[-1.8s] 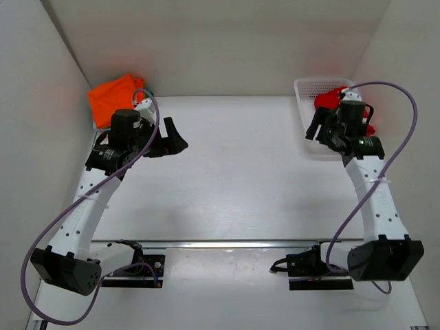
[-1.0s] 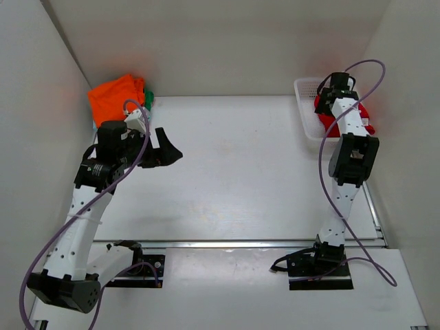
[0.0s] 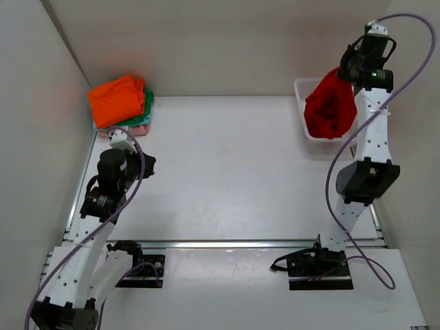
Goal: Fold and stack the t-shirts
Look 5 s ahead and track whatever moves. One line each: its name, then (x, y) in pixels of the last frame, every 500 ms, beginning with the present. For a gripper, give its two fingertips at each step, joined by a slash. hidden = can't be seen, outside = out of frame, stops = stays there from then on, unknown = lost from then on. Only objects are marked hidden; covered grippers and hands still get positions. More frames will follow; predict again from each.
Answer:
red t-shirt: (331, 107) (263, 111) (231, 167) (219, 188) (219, 188) (221, 187) (221, 186) (221, 185) (221, 175) (222, 149) (223, 135)
robot's left gripper: (153, 159)/(153, 159) (142, 155)/(151, 154) (144, 171)/(155, 170) (183, 204)/(193, 204) (201, 222)/(210, 222) (217, 219)/(217, 219) (213, 217)/(213, 217) (209, 215)/(209, 215) (189, 173)/(189, 173) (151, 111)/(151, 111) (131, 75)/(131, 75)
robot's right gripper: (339, 68)/(339, 68) (271, 68)/(271, 68) (239, 122)/(243, 122) (253, 152)/(261, 152) (248, 161)/(257, 161) (251, 149)/(262, 151) (246, 149)/(257, 152) (245, 146)/(248, 147) (252, 122)/(252, 122) (280, 91)/(280, 91) (288, 69)/(288, 69)

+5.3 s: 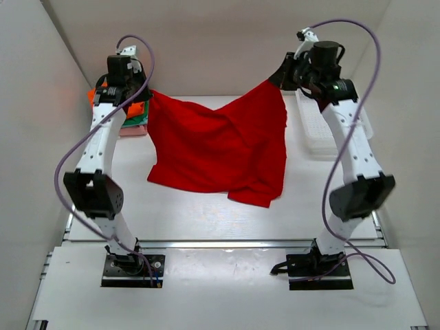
red t-shirt: (221, 146) (221, 76) (231, 91) (232, 119) (213, 117) (220, 99) (220, 152) (217, 155) (217, 155) (217, 155) (219, 158)
robot's left gripper: (149, 92)/(149, 92) (119, 42)/(119, 42) (113, 49)/(113, 49) (127, 57)/(127, 57) (140, 59)/(140, 59) (140, 105)/(140, 105) (156, 170)/(157, 169) (158, 180)/(159, 179) stops
robot's right gripper: (270, 78)/(270, 78) (314, 35)/(314, 35) (336, 37)/(336, 37) (302, 36)/(302, 36) (274, 55)/(274, 55) (290, 87)/(290, 87) (276, 157)/(280, 158) (265, 202)/(268, 202) (264, 208)/(272, 209) (260, 204)/(260, 204) (259, 216)/(259, 216)

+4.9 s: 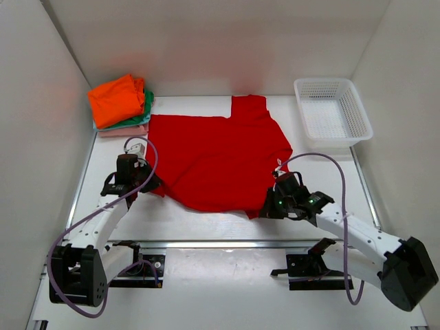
red t-shirt: (218, 157) (223, 163) (225, 167) (226, 169) (226, 170) (226, 170) (226, 170) (226, 169) (227, 167) stops
robot's left gripper: (160, 181)/(161, 180) (160, 182)/(161, 181) (159, 182)/(160, 182) (159, 183)/(160, 183) (159, 183)/(160, 182) (160, 184)/(161, 183) (160, 183)/(161, 182) (160, 183)/(160, 183) (152, 185)/(152, 185) (151, 183)/(151, 183) (153, 178)/(153, 178)
robot's right gripper: (259, 215)/(259, 215) (257, 228)/(257, 228) (261, 238)/(261, 238) (262, 236)/(262, 236) (269, 228)/(270, 228) (271, 231)/(277, 232) (264, 226)/(272, 228) (268, 229)/(268, 229) (272, 209)/(272, 209) (275, 200)/(275, 200) (277, 191)/(277, 191)

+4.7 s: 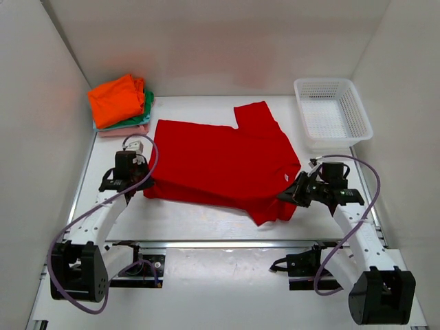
robot's left gripper: (152, 180)/(152, 180) (154, 179)/(154, 179) (151, 172)/(151, 172) (142, 169)/(154, 168) (149, 174)/(161, 174) (166, 182)/(177, 184) (167, 186)/(167, 186) (159, 183)/(160, 184) (155, 183)/(156, 184) (150, 173)/(154, 176) (145, 157)/(159, 166)
robot's right gripper: (277, 197)/(277, 197) (276, 187)/(276, 187) (276, 179)/(276, 179) (272, 176)/(272, 176) (275, 164)/(282, 166) (273, 169)/(280, 172) (257, 176)/(264, 178) (251, 188)/(254, 188) (257, 190)/(257, 190) (269, 187)/(269, 187) (270, 186)/(270, 186)

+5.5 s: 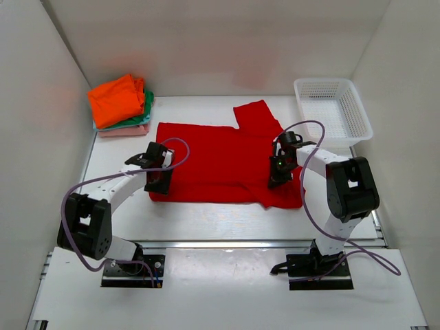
robot's left gripper: (157, 192)/(168, 194) (158, 204)/(167, 201) (152, 208)/(159, 200) (152, 204)/(155, 198) (150, 201)/(151, 200) (144, 200)/(146, 197) (141, 189)/(143, 187) (154, 180)/(160, 178) (167, 190)/(179, 190) (161, 191)/(173, 191) (166, 191)/(167, 191)

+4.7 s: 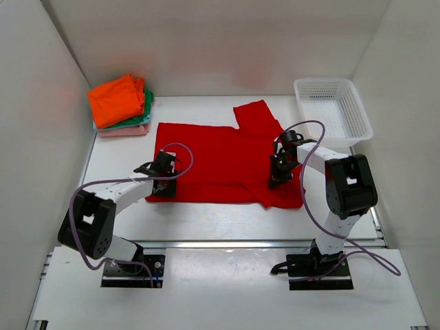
robot's left gripper: (161, 193)/(173, 194) (162, 188)/(164, 188) (153, 178)/(155, 179) (145, 177)/(146, 177) (128, 173)/(143, 177) (141, 182)/(155, 183) (149, 194)/(162, 194) (147, 191)/(157, 190) (146, 191)/(147, 191) (133, 187)/(142, 188) (146, 159)/(157, 158)
robot's right gripper: (269, 187)/(269, 187) (269, 187)/(269, 187) (269, 188)/(269, 188) (269, 188)/(269, 188) (269, 188)/(269, 188) (269, 189)/(269, 189) (269, 189)/(269, 189) (269, 189)/(269, 189) (269, 189)/(269, 189) (270, 187)/(270, 187) (277, 175)/(282, 176)

